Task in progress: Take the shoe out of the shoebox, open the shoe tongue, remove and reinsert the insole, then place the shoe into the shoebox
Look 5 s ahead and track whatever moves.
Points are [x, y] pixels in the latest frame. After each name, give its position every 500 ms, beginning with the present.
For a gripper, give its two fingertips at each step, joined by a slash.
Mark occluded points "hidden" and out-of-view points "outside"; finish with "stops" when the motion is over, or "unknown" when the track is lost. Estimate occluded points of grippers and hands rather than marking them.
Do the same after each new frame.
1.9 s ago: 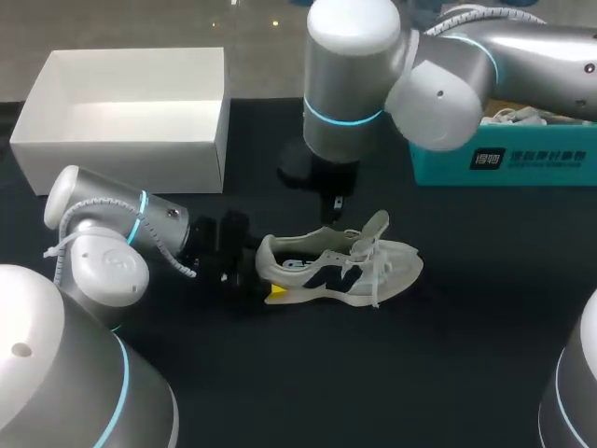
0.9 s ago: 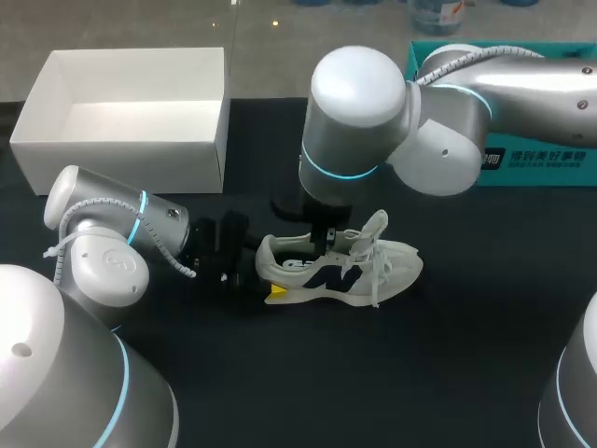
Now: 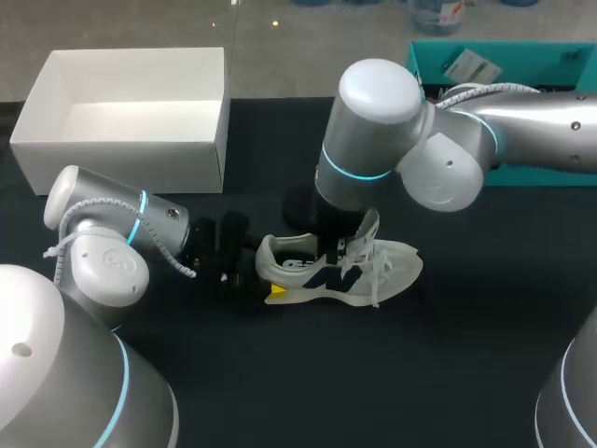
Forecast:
black insole with white logo: [334, 268] [334, 268] [334, 268] [334, 268] [335, 260] [339, 251] [329, 244] [321, 242] [318, 238] [316, 235] [314, 235]
robot's right gripper: [322, 259]/[322, 259] [321, 266]/[322, 255] [318, 269]/[318, 259] [318, 268]/[318, 268] [322, 250]/[322, 250] [333, 238]/[333, 238] [320, 229]/[320, 228] [308, 230]/[308, 225] [311, 234]/[311, 232] [302, 223]/[302, 221] [300, 225]/[299, 219]

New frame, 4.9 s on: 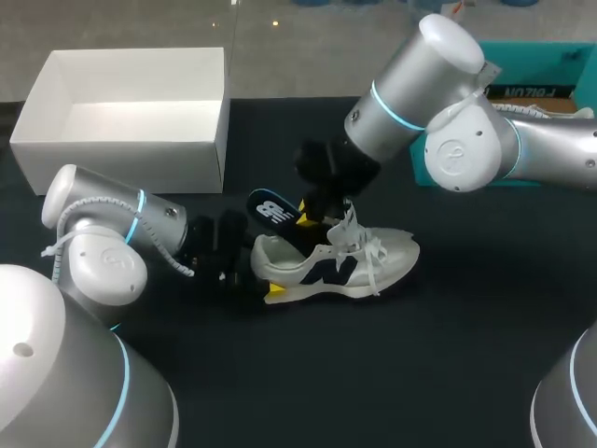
black insole with white logo: [313, 234] [316, 239] [311, 235] [310, 235] [311, 236] [308, 234] [305, 231] [306, 211] [310, 180] [312, 165] [315, 137]
robot's right gripper: [301, 224]/[300, 221] [298, 221]/[298, 219] [291, 211]/[291, 209] [294, 224]/[292, 213] [298, 223]/[298, 222] [288, 214]/[288, 213] [287, 212]/[287, 211] [284, 195]/[283, 193] [298, 158]/[298, 157] [302, 144]/[302, 143] [309, 112]/[309, 112]

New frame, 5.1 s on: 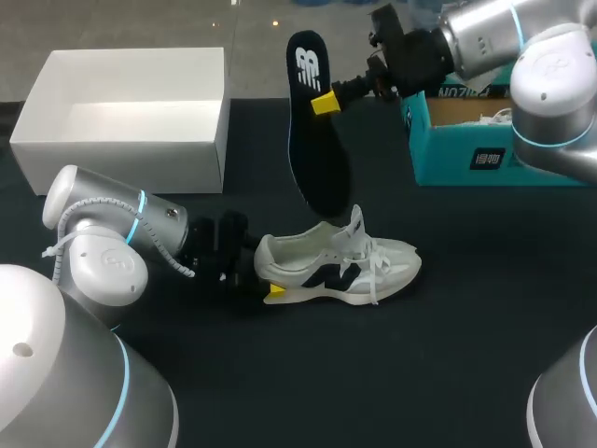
black insole with white logo: [316, 130] [331, 139] [337, 146] [347, 165] [362, 187] [370, 194] stops
robot's right gripper: [313, 108]/[313, 107] [327, 119]/[327, 119] [333, 120]/[333, 119] [343, 139]/[343, 139] [357, 166]/[357, 166] [371, 170]/[371, 170] stops

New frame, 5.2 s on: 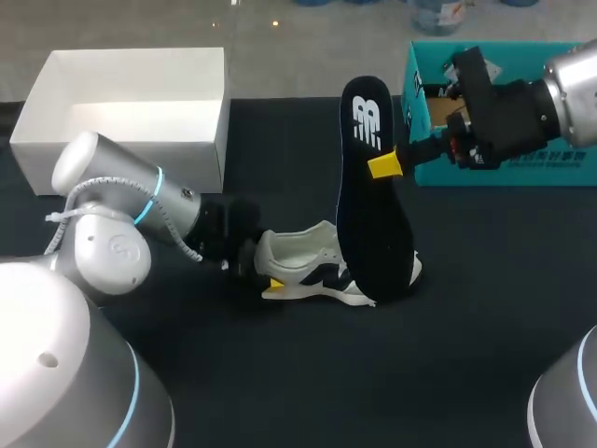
robot's left gripper: [277, 251]/[280, 288] [269, 249]/[270, 285] [264, 241]/[267, 277] [262, 230]/[262, 269] [258, 218]/[257, 256] [257, 215]/[256, 254] [259, 215]/[257, 254] [273, 204]/[268, 242] [306, 203]/[300, 239] [329, 208]/[324, 241] [329, 224]/[326, 239]

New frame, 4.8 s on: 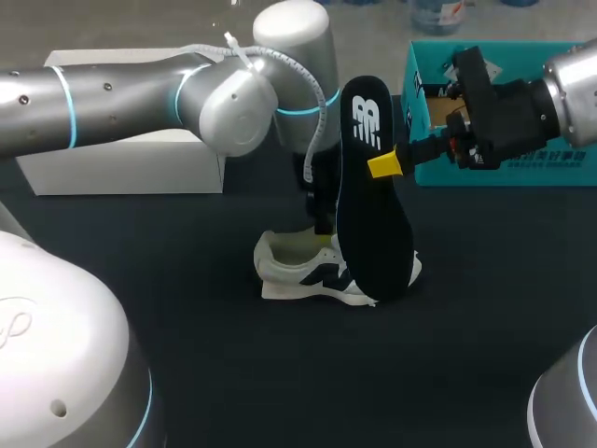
white sneaker: [336, 265] [336, 265] [321, 258] [307, 250] [305, 250] [311, 254] [317, 258] [318, 268] [318, 272] stops
robot's left gripper: [332, 216]/[328, 239] [325, 238]/[325, 240] [323, 241]/[323, 243] [299, 223]/[297, 224] [298, 215]/[295, 216] [313, 214]/[309, 214] [323, 227]/[320, 227] [326, 239]/[323, 239] [333, 249]/[329, 248] [361, 240]/[328, 237] [378, 181]/[328, 192]

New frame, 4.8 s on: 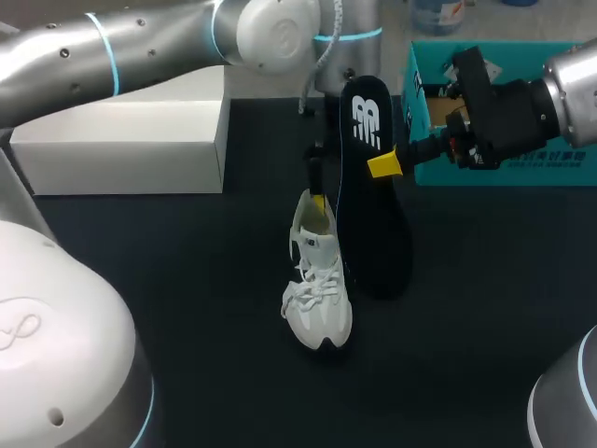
black insole with white logo: [372, 194] [373, 190] [373, 186] [388, 178] [422, 168] [435, 160] [422, 140] [412, 135] [403, 130] [399, 128] [396, 126]
robot's left gripper: [376, 206]/[326, 211] [370, 166]/[321, 182] [369, 168]/[320, 185] [385, 132]/[341, 161] [373, 105]/[339, 145] [367, 90]/[344, 134] [370, 102]/[360, 147] [388, 112]/[383, 147] [389, 129]/[388, 133] [387, 128]/[386, 131] [383, 125]/[382, 128]
robot's right gripper: [371, 169]/[371, 169] [371, 169]/[371, 169] [371, 169]/[371, 169] [388, 149]/[388, 149] [434, 134]/[434, 134] [444, 125]/[444, 126] [426, 105]/[426, 106] [408, 102]/[408, 103] [398, 106]/[398, 107] [408, 93]/[408, 107] [437, 96]/[430, 136]

